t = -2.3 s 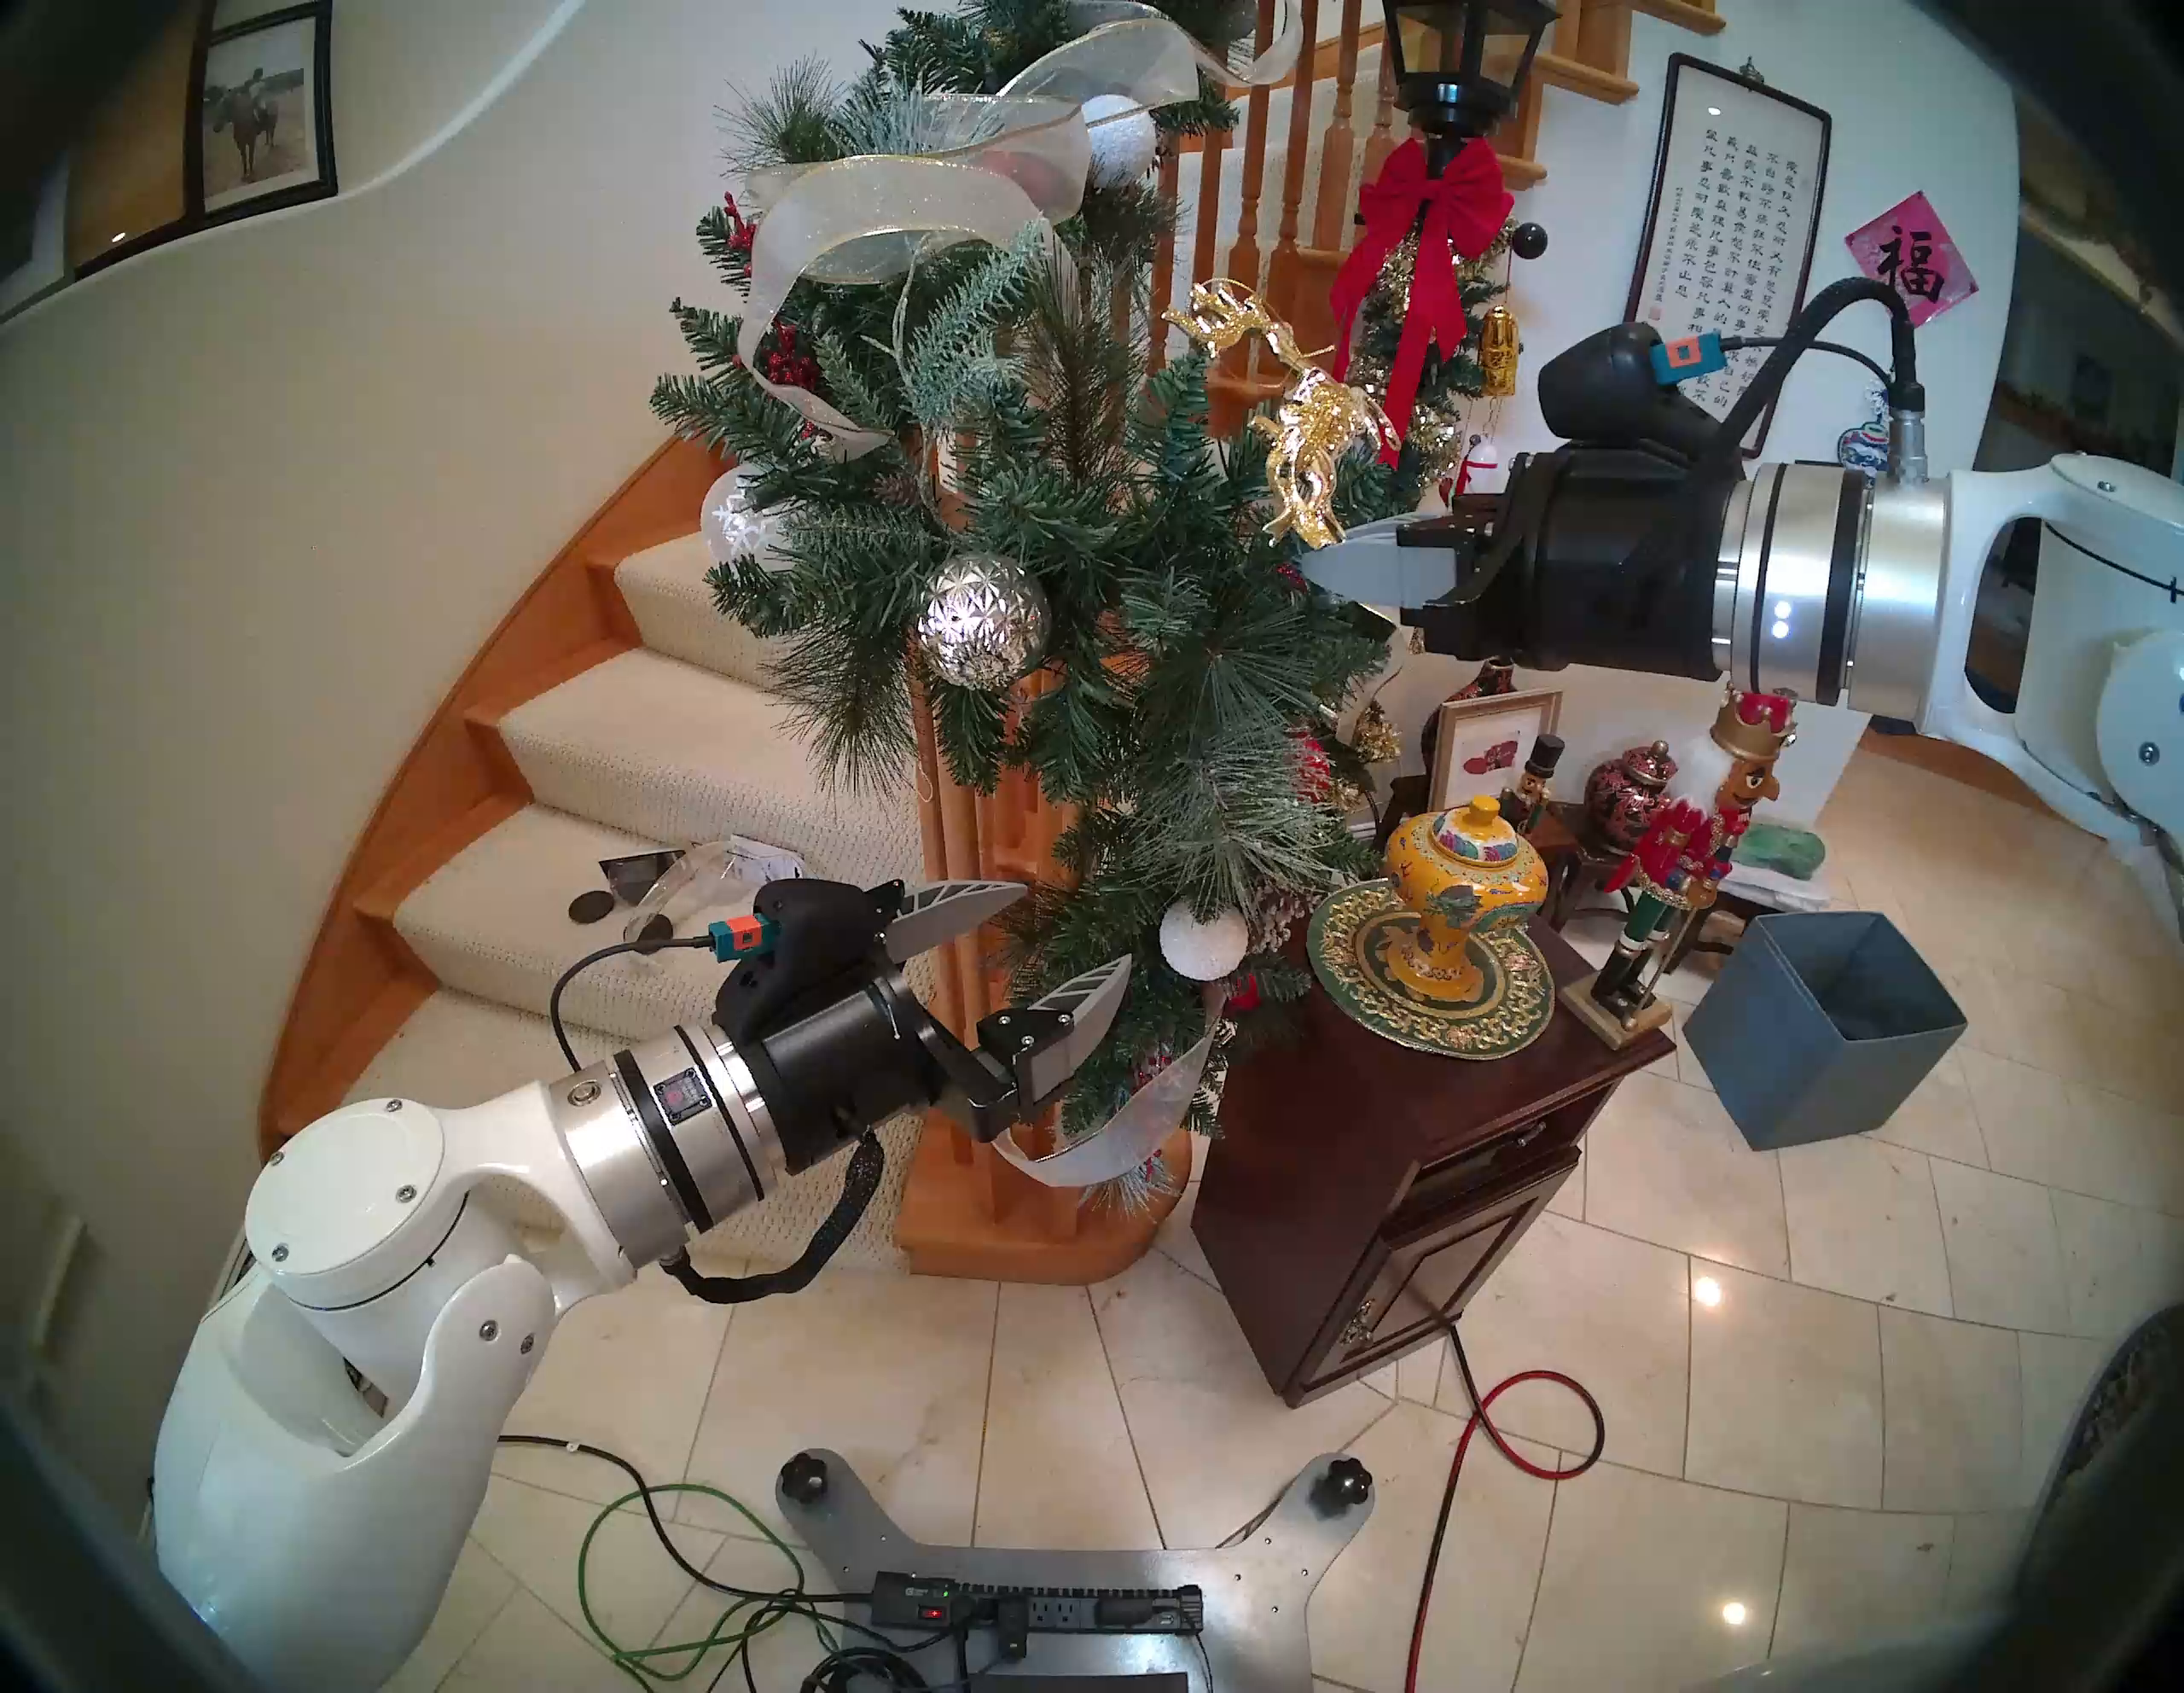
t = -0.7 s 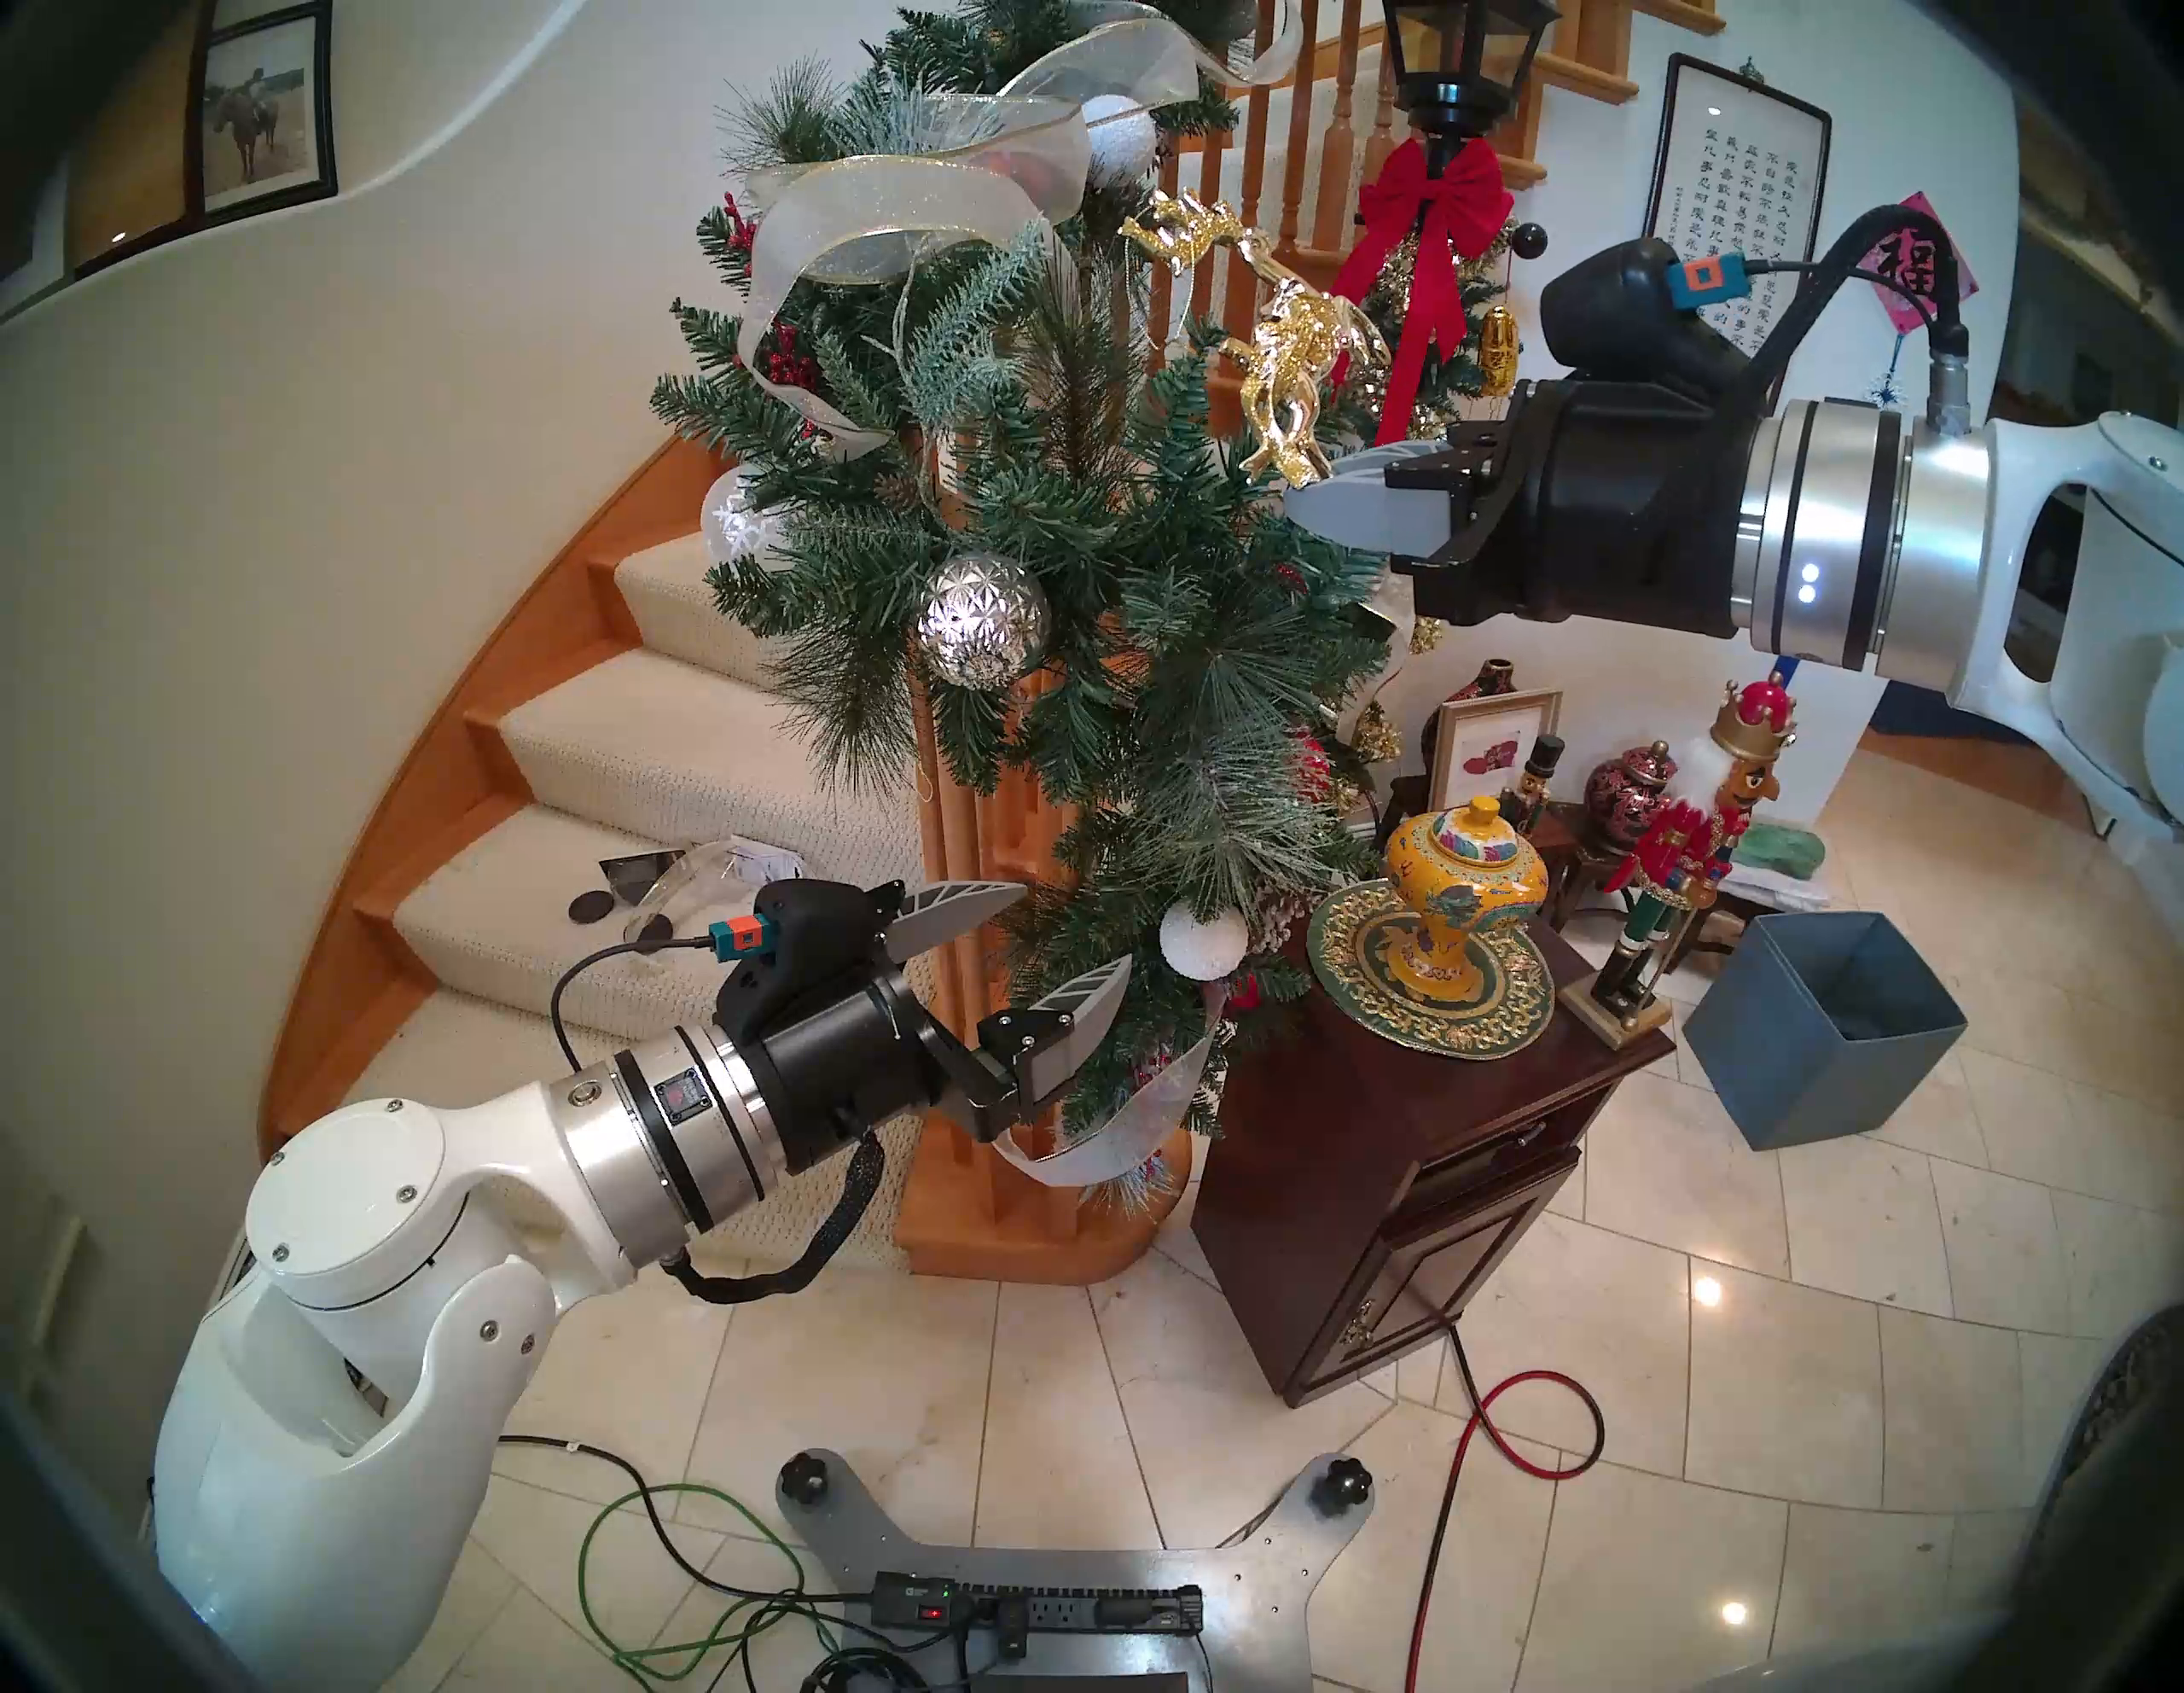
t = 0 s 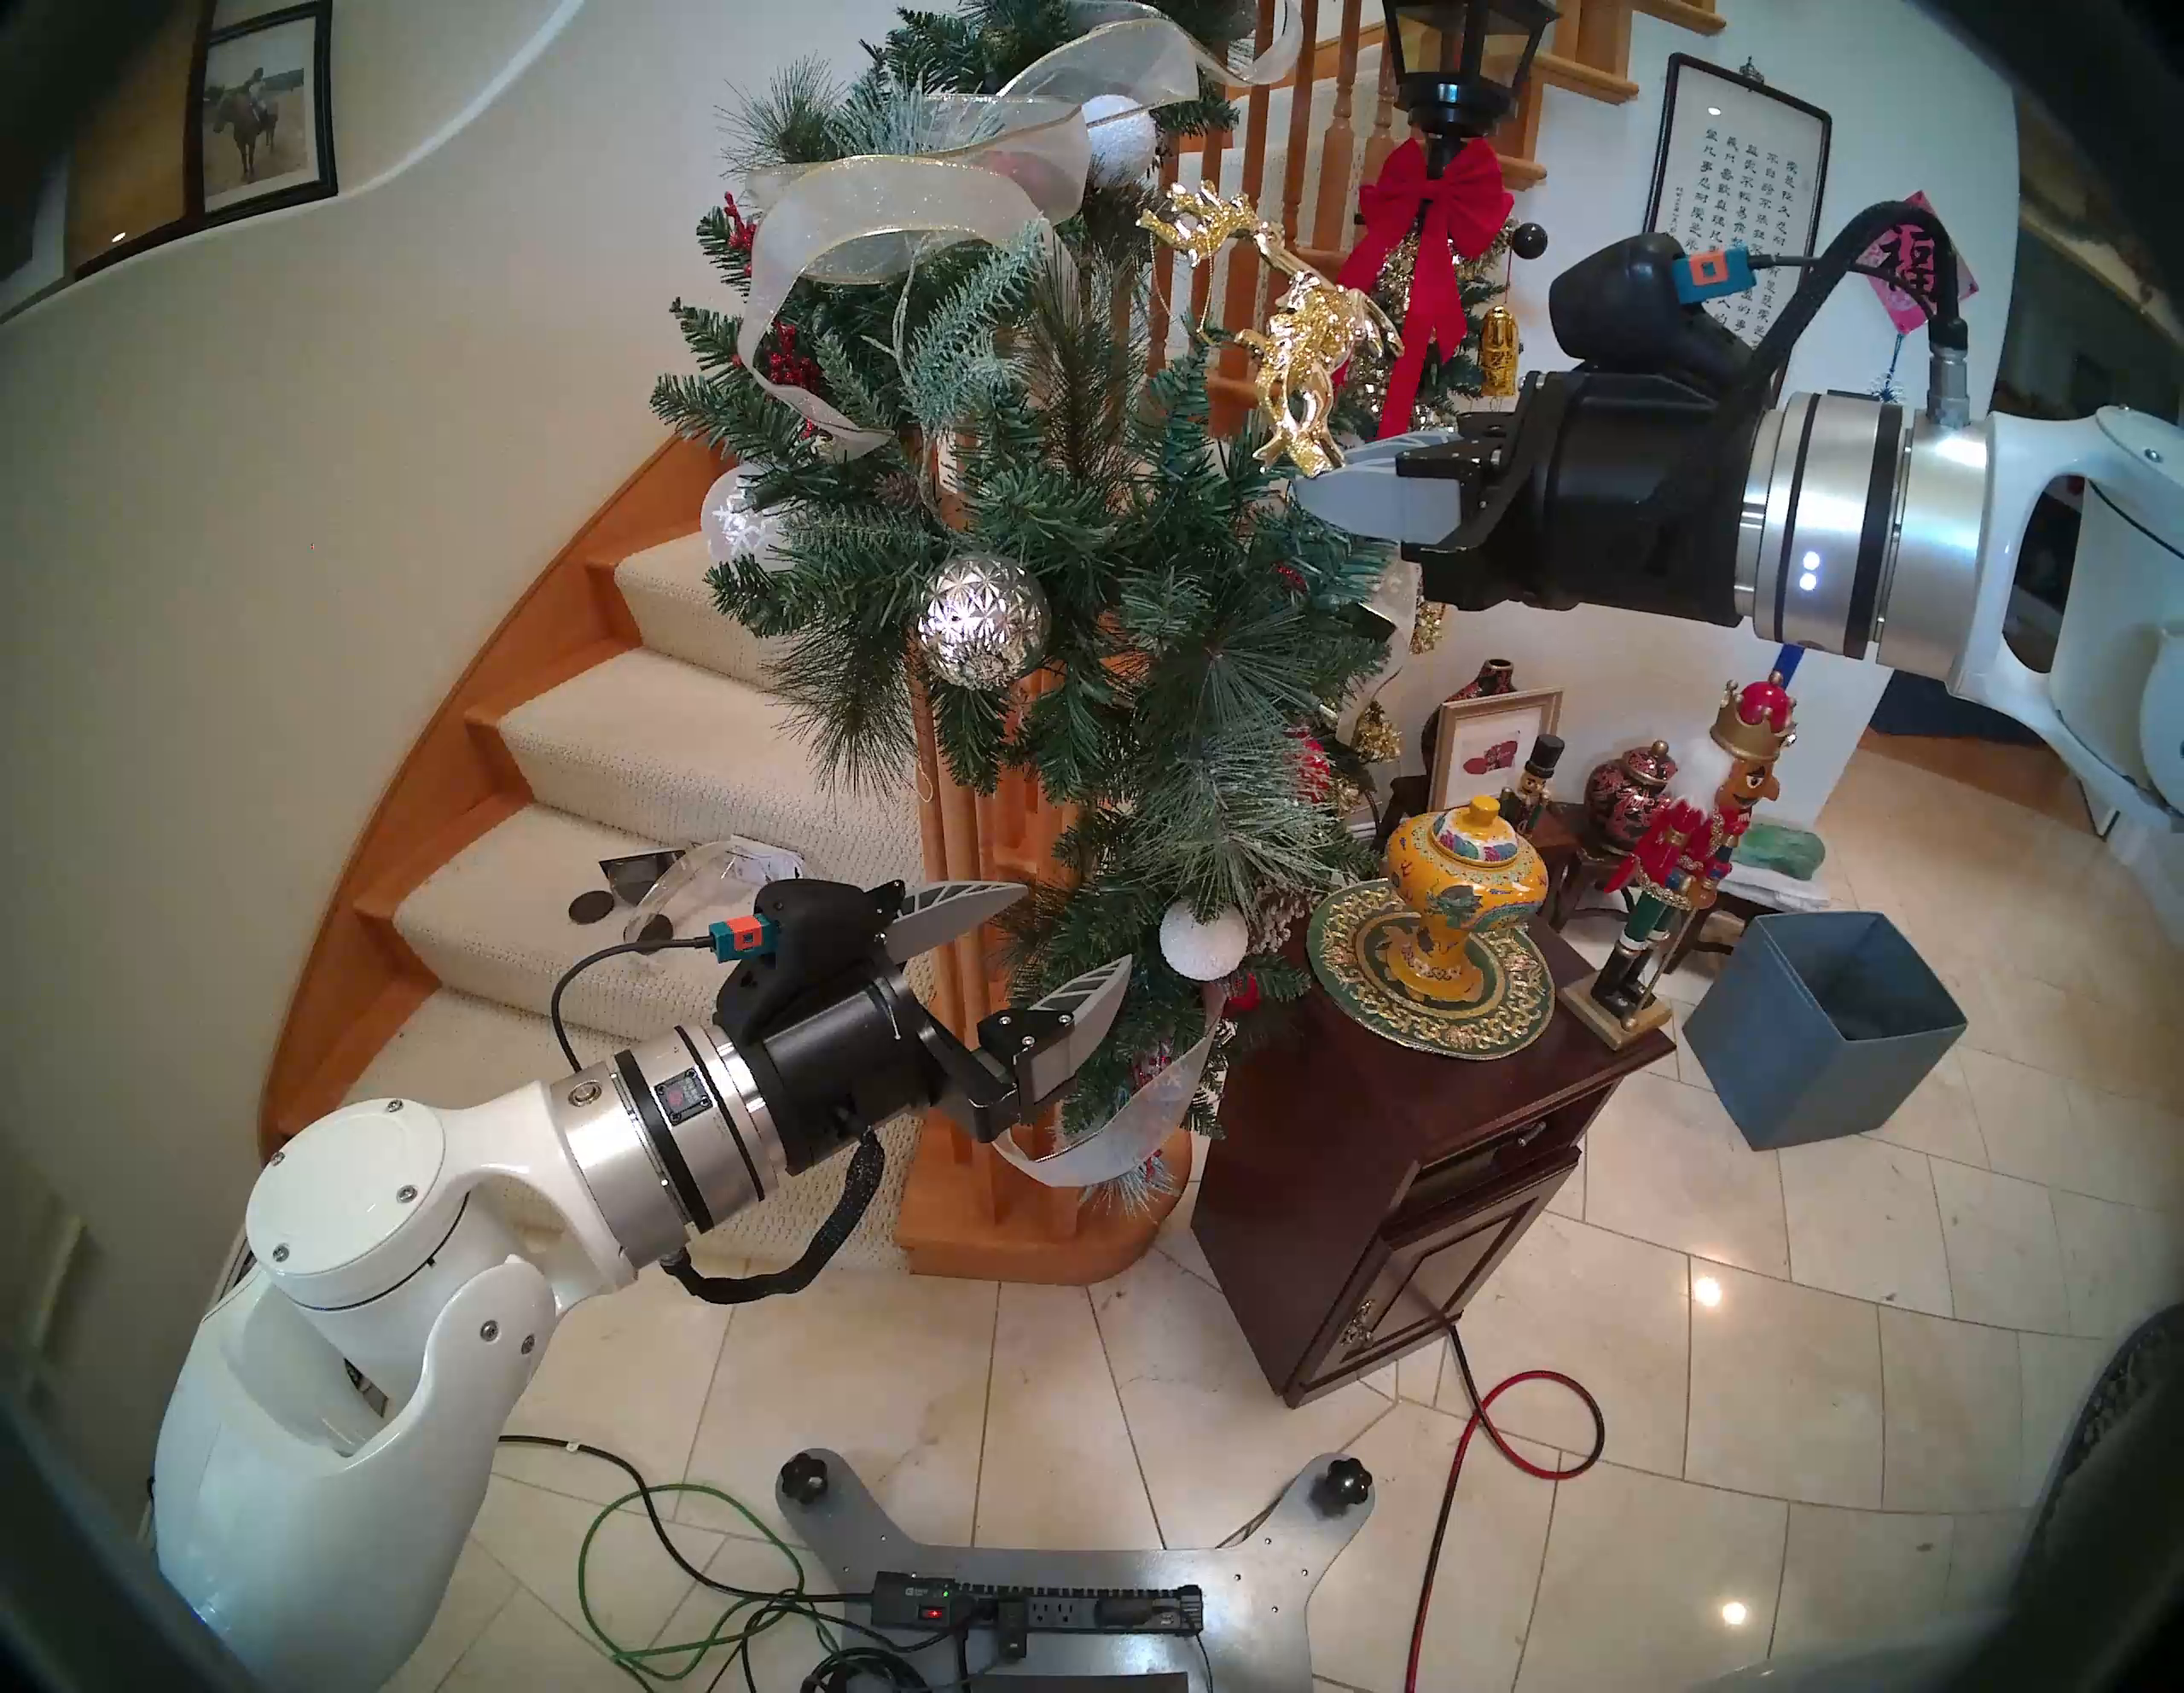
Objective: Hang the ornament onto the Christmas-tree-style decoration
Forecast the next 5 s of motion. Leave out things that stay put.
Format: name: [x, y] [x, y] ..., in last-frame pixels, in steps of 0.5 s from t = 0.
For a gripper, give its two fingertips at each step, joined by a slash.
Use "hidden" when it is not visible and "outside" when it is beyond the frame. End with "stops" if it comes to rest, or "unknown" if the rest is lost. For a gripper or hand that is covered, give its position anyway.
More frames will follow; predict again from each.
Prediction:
gold reindeer ornament: [1290, 324] [1304, 338] [1307, 355] [1300, 348] [1280, 337] [1282, 340] [1289, 355] [1290, 365] [1290, 376] [1297, 386] [1308, 384]
robot's right gripper: [1407, 481]/[1396, 489] [1416, 491]/[1405, 498] [1417, 504]/[1405, 511] [1414, 500]/[1403, 508] [1398, 494]/[1386, 503] [1401, 495]/[1389, 503] [1403, 506]/[1392, 514] [1400, 517]/[1389, 525] stops

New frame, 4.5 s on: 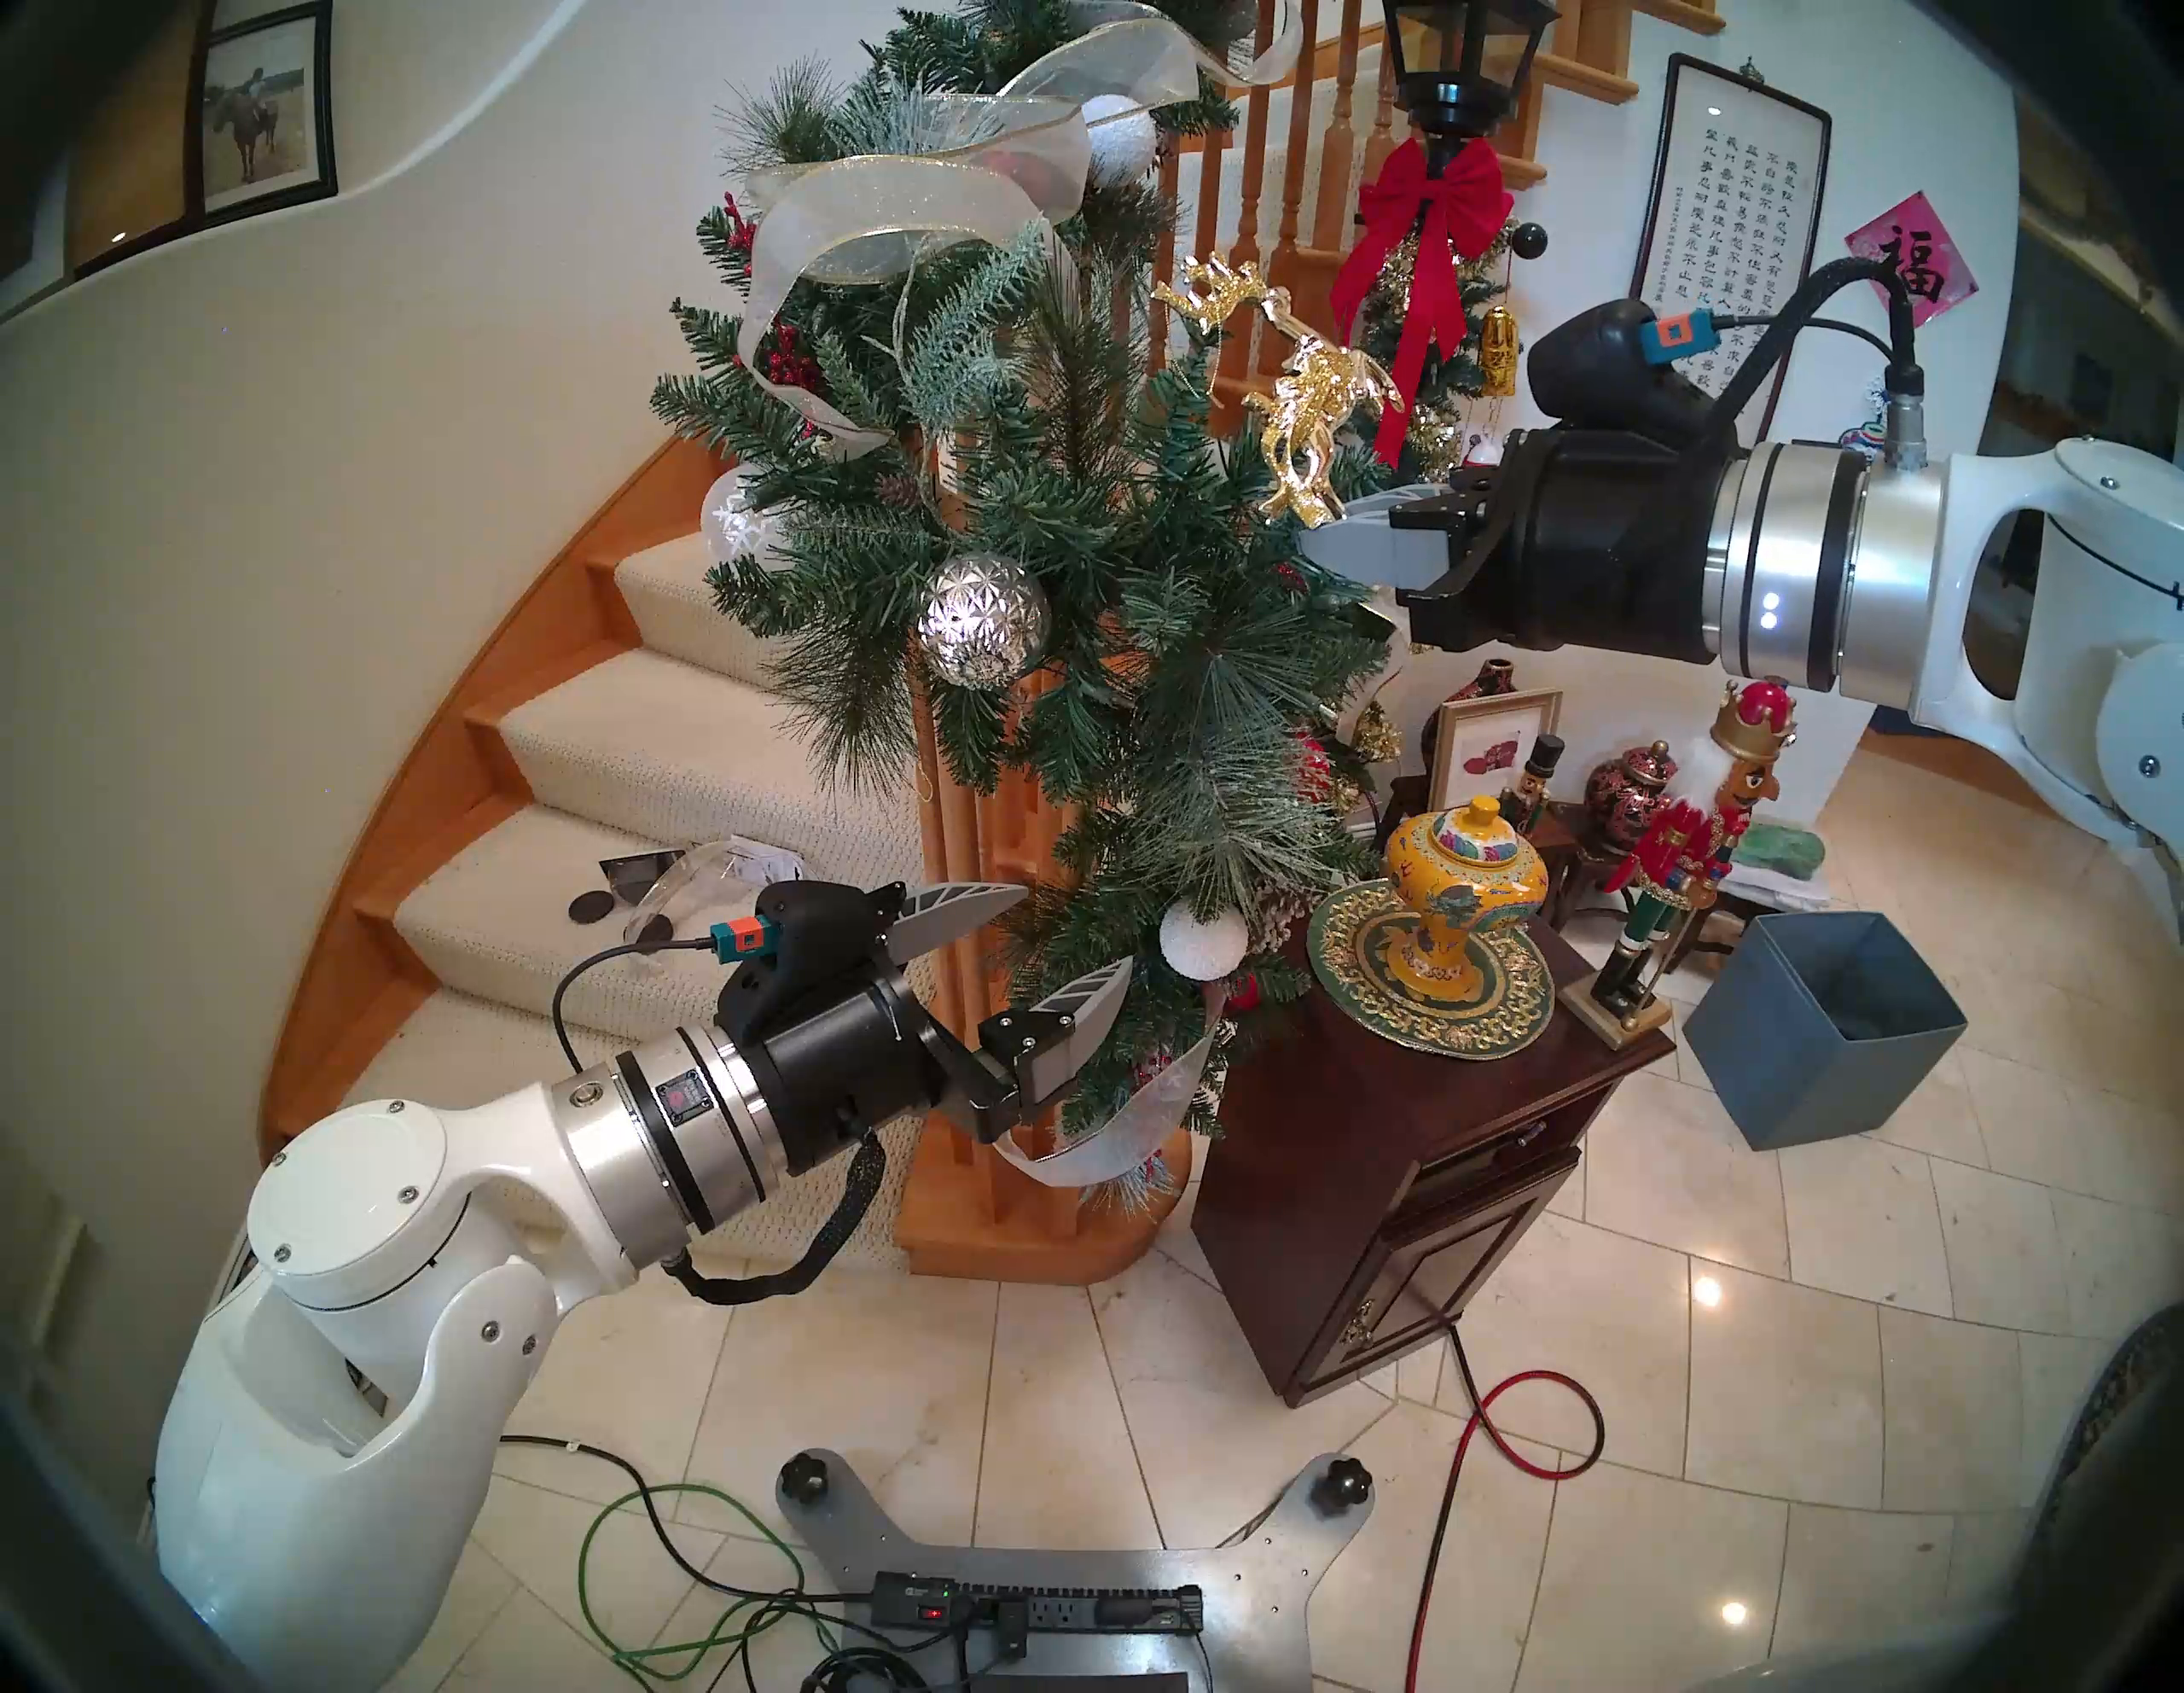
gold reindeer ornament: [1297, 386] [1308, 384] [1317, 386] [1324, 399] [1338, 403] [1351, 396] [1364, 391] [1368, 395] [1362, 403] [1348, 411] [1331, 423]
robot's right gripper: [1402, 532]/[1391, 539] [1413, 524]/[1402, 531] [1419, 528]/[1408, 535] [1423, 539]/[1412, 545] [1431, 543]/[1420, 549] [1442, 536]/[1431, 542] [1451, 526]/[1440, 532] [1457, 527]/[1446, 532] [1451, 535]/[1440, 540] [1429, 544]/[1418, 549] [1404, 566]/[1394, 570]

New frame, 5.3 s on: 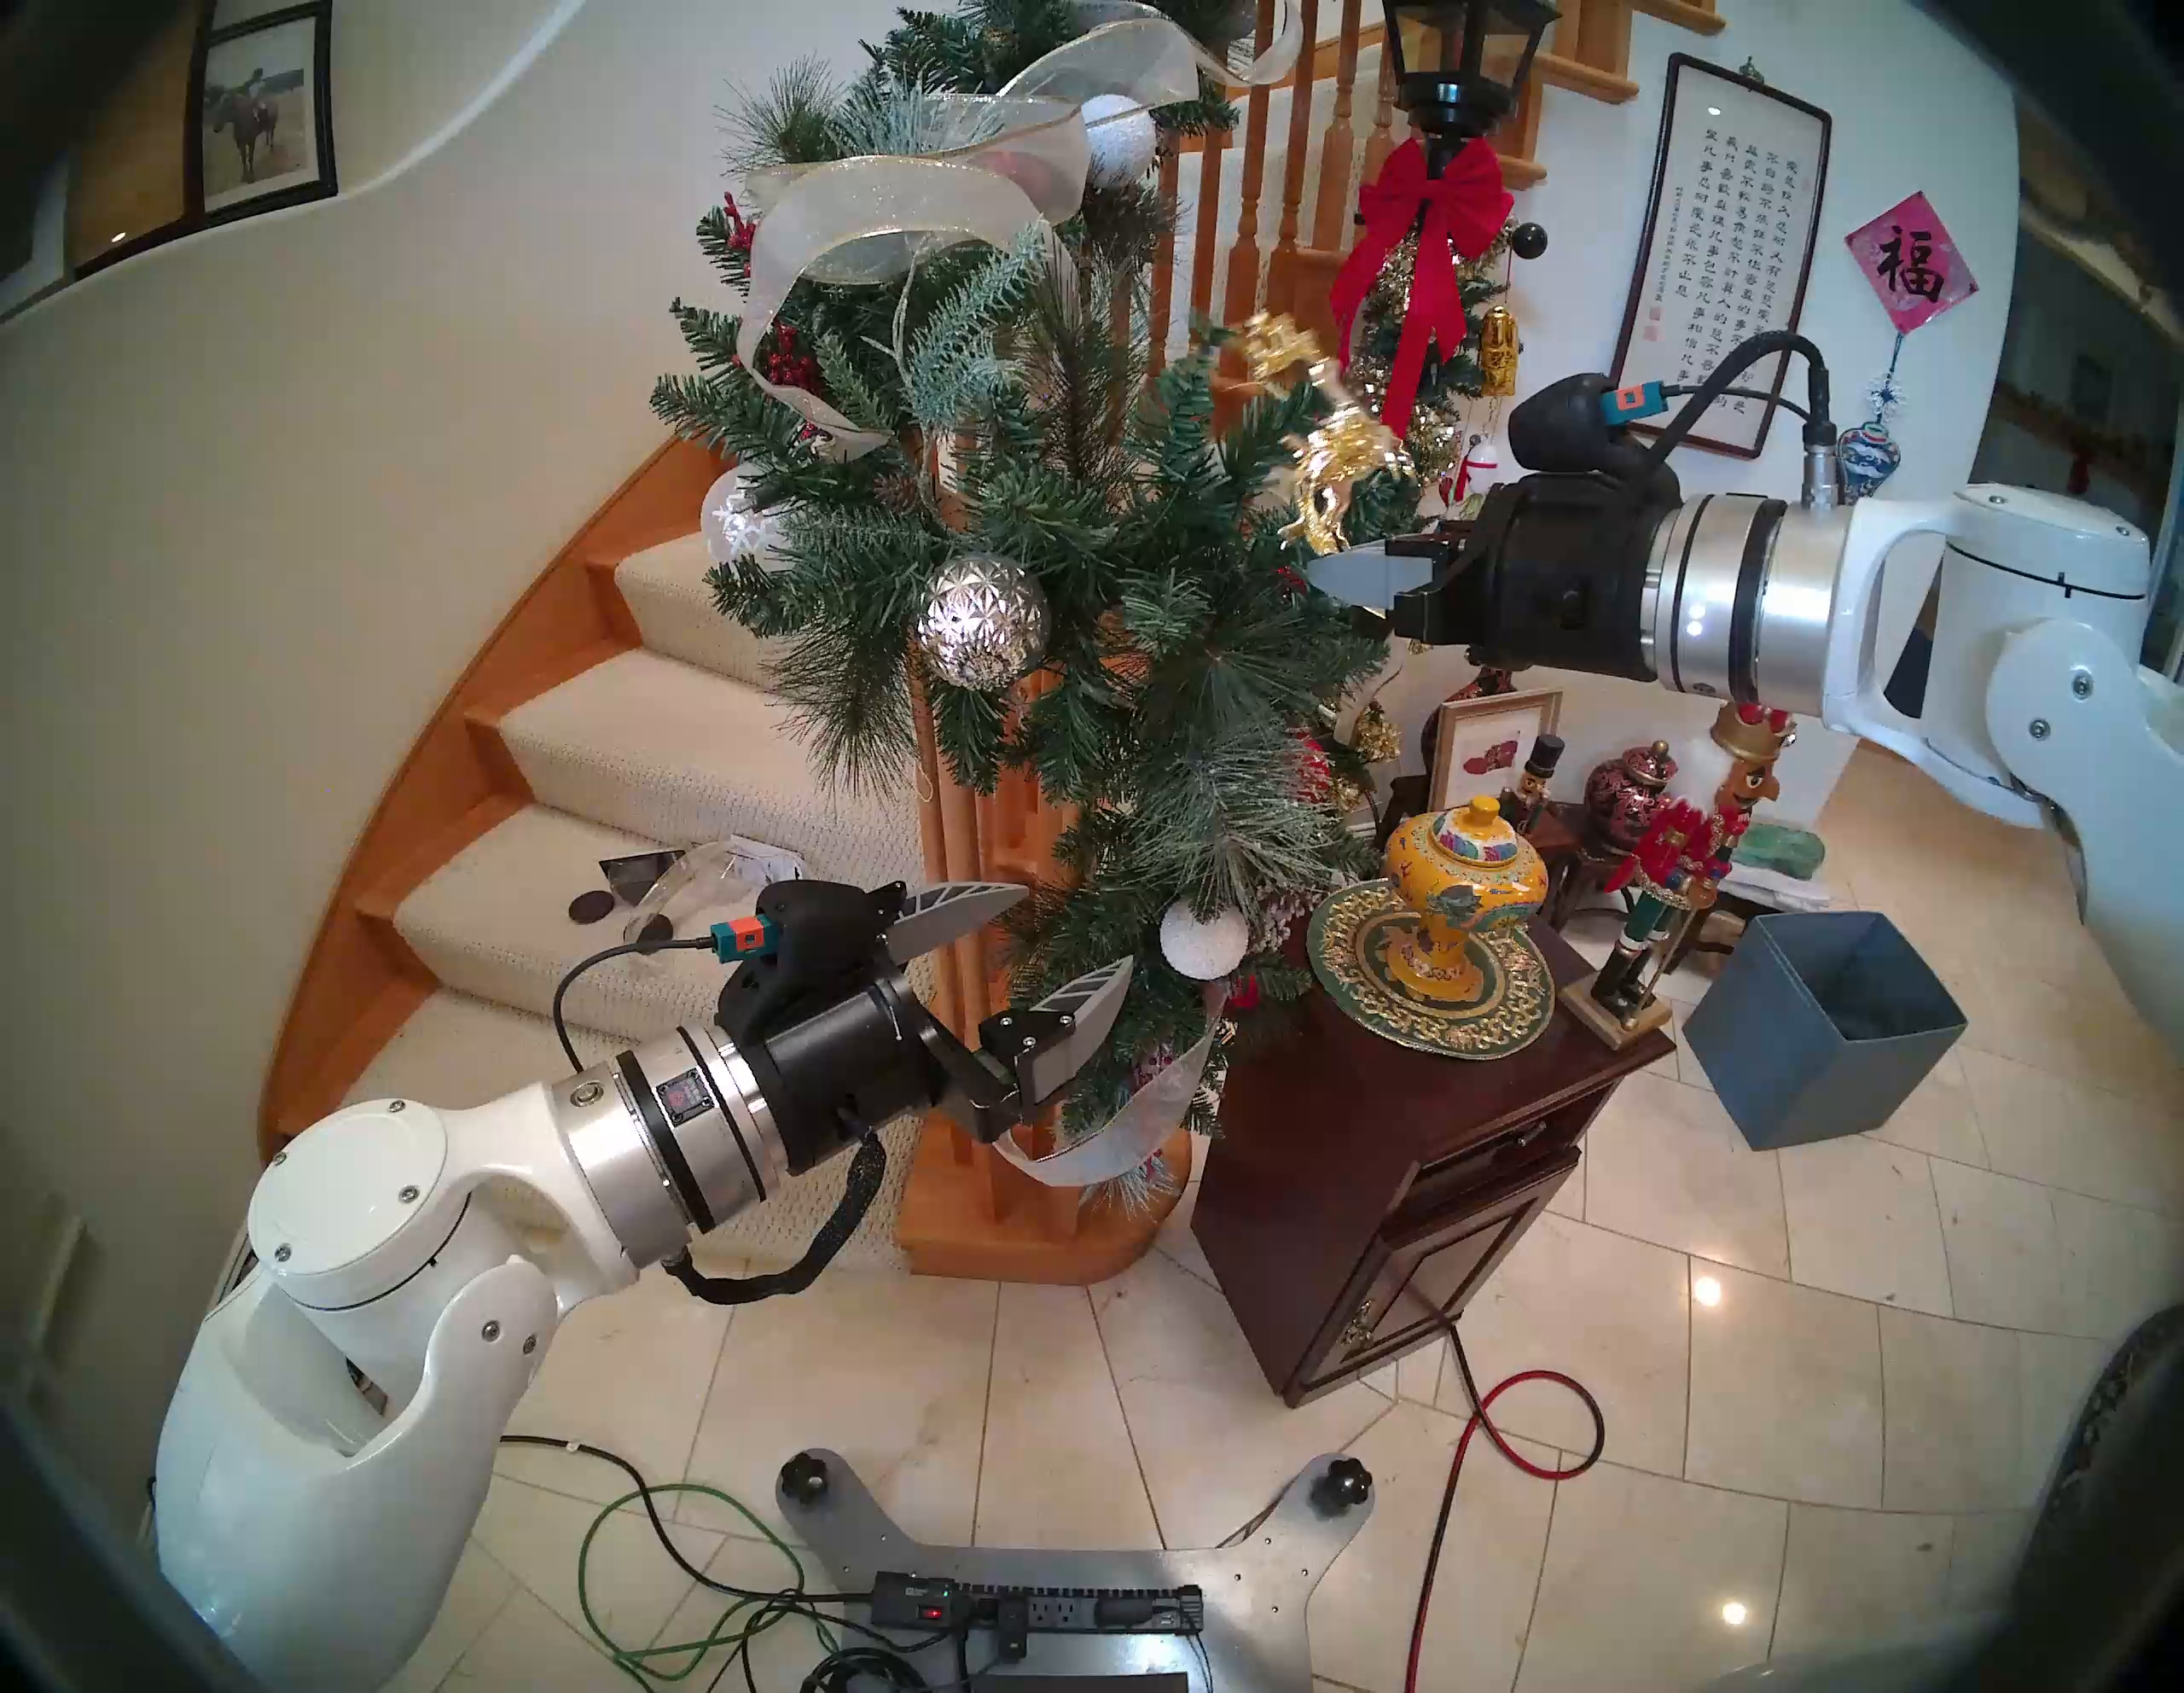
gold reindeer ornament: [1321, 433] [1287, 447] [1289, 385] [1268, 339] [1233, 313] [1236, 315] [1295, 311] [1325, 285] [1364, 337] [1396, 367] [1413, 382]
robot's right gripper: [1397, 568]/[1387, 572] [1362, 575]/[1352, 579] [1349, 513]/[1339, 515] [1367, 432]/[1356, 433] [1327, 369]/[1318, 370] [1300, 364]/[1291, 365] [1425, 339]/[1417, 339] [1461, 301]/[1453, 301] [1503, 372]/[1495, 373] [1537, 396]/[1529, 397] [1566, 414]/[1557, 415]

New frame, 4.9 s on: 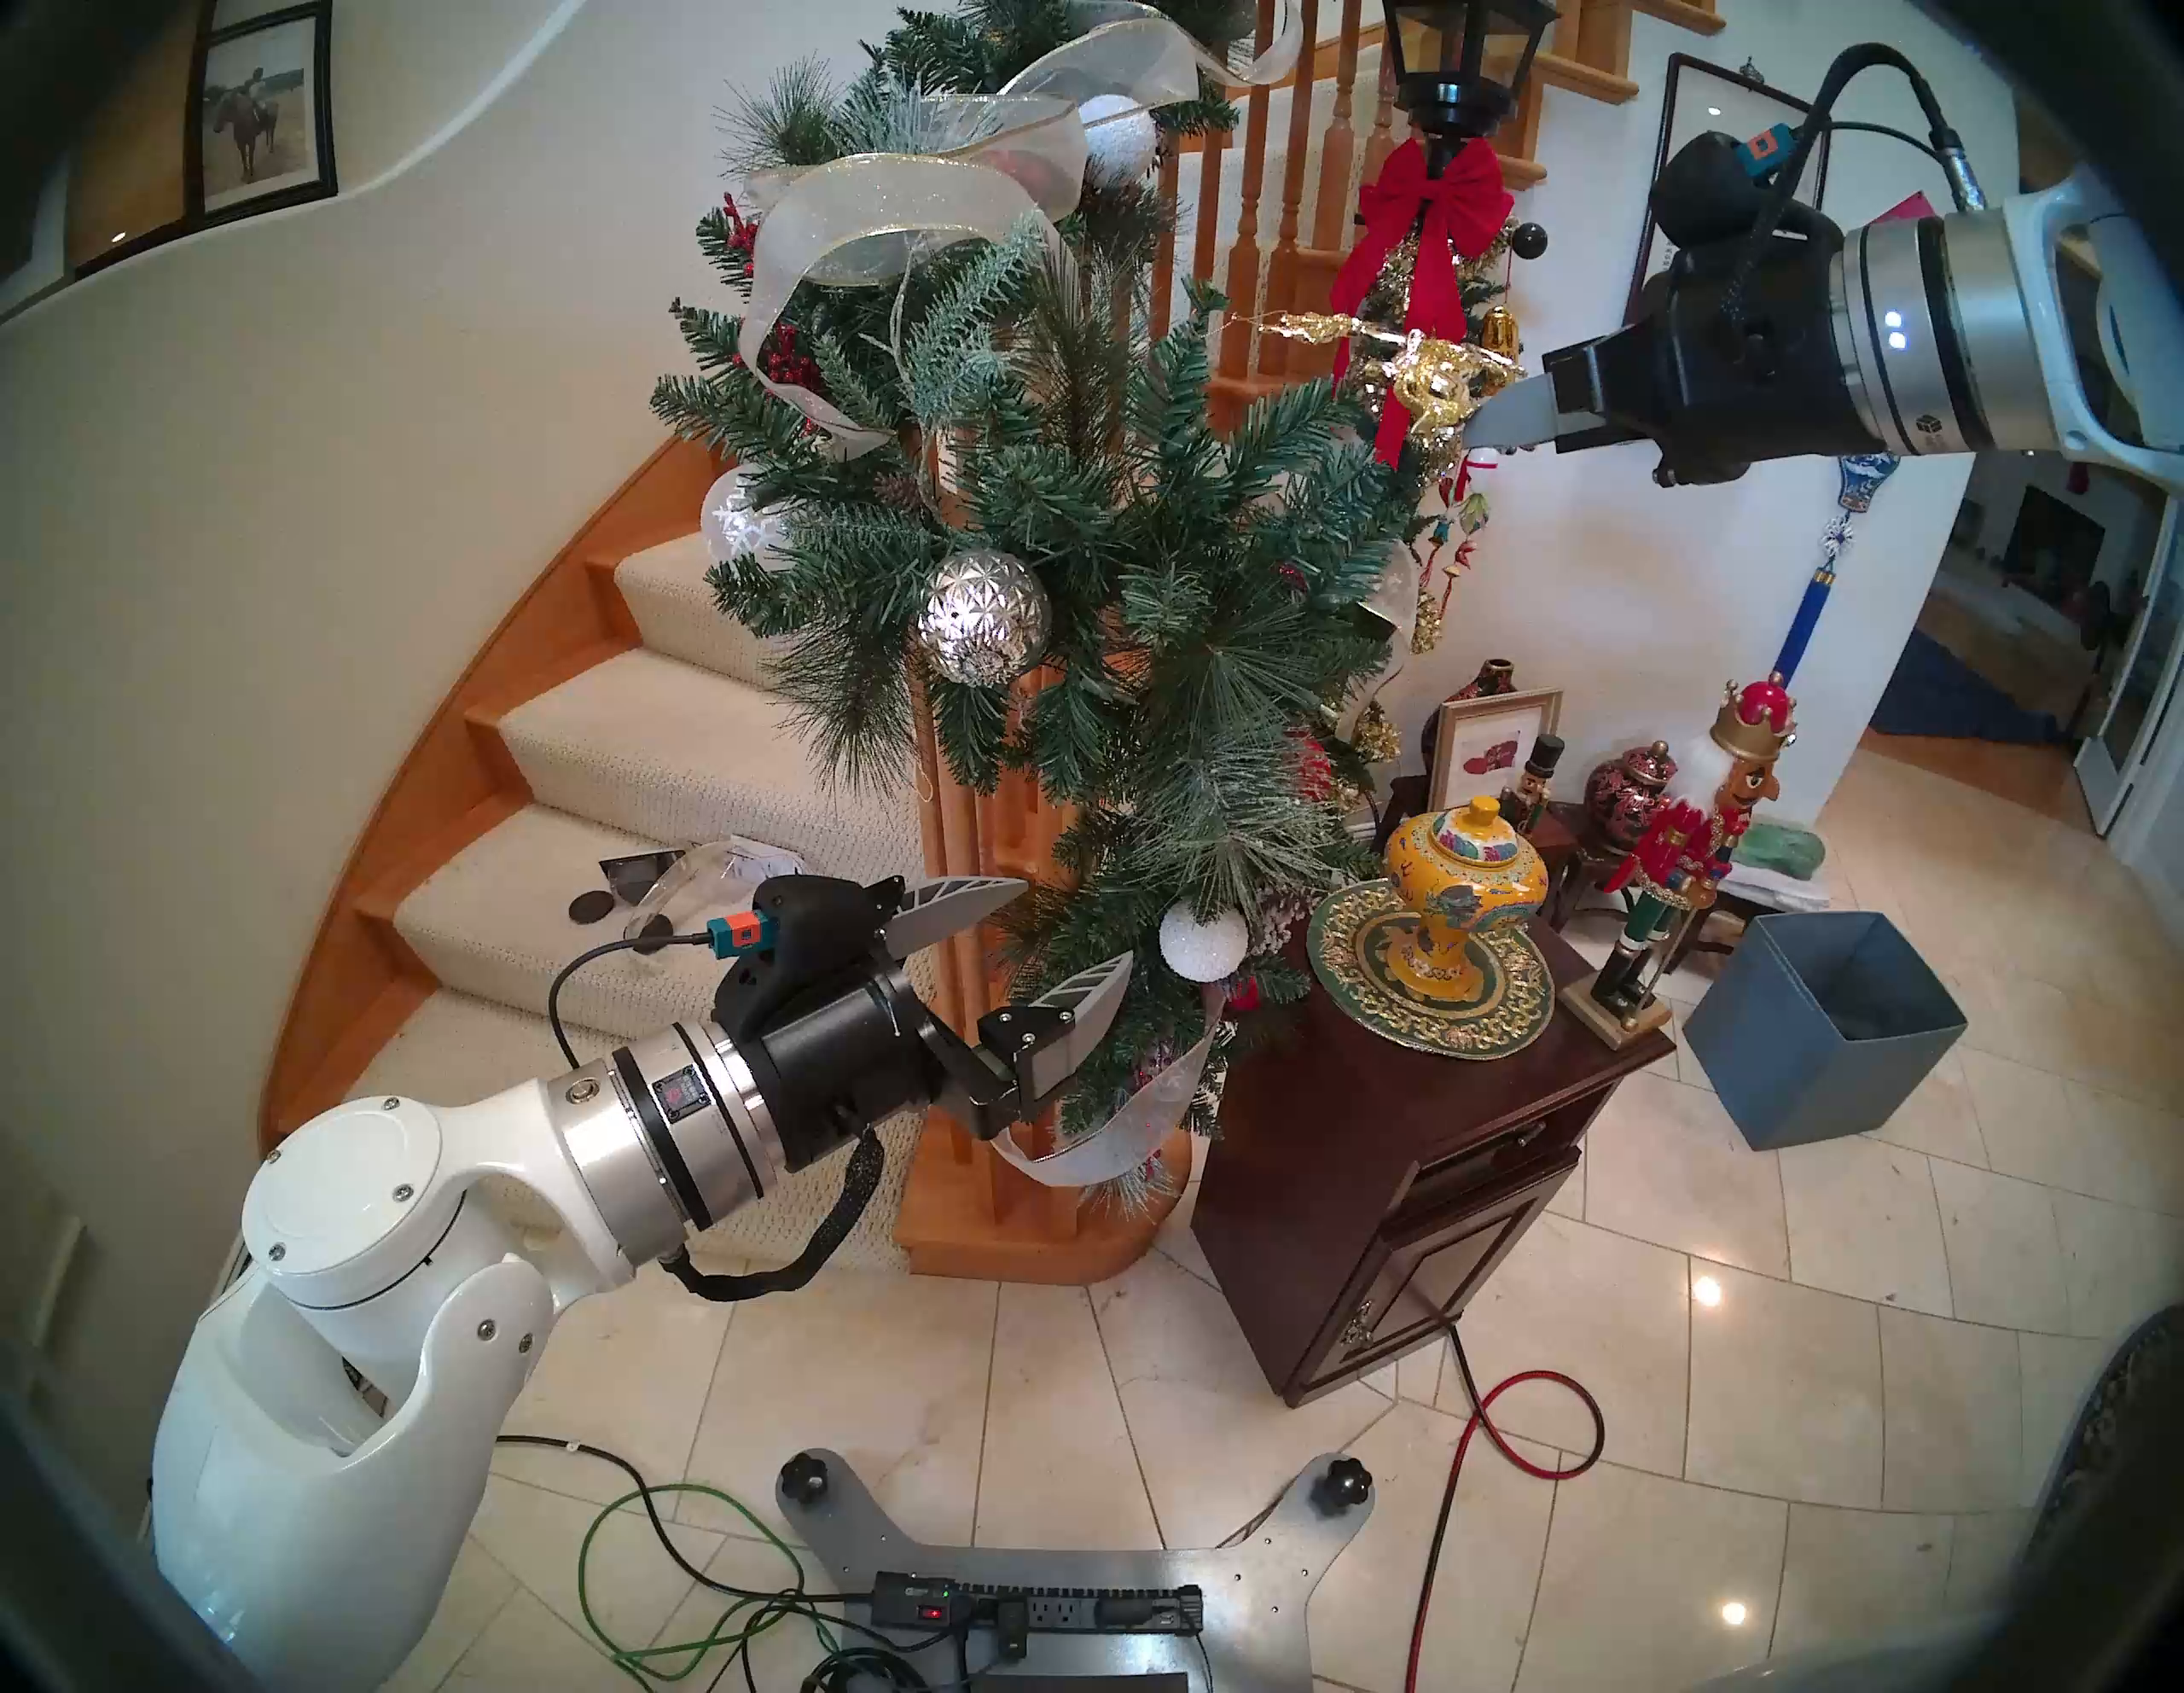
gold reindeer ornament: [1413, 372] [1413, 423] [1382, 469] [1351, 515] [1303, 547] [1286, 557] [1278, 563] [1246, 553] [1249, 568] stops
robot's right gripper: [1562, 405]/[1554, 406] [1569, 455]/[1561, 456] [1538, 521]/[1530, 522] [1512, 552]/[1492, 554] [1445, 602]/[1431, 605] [1447, 618]/[1415, 624] [1443, 655]/[1384, 673] [1405, 639]/[1332, 657] [1415, 654]/[1321, 681] [1432, 670]/[1340, 700] [1440, 659]/[1352, 679]

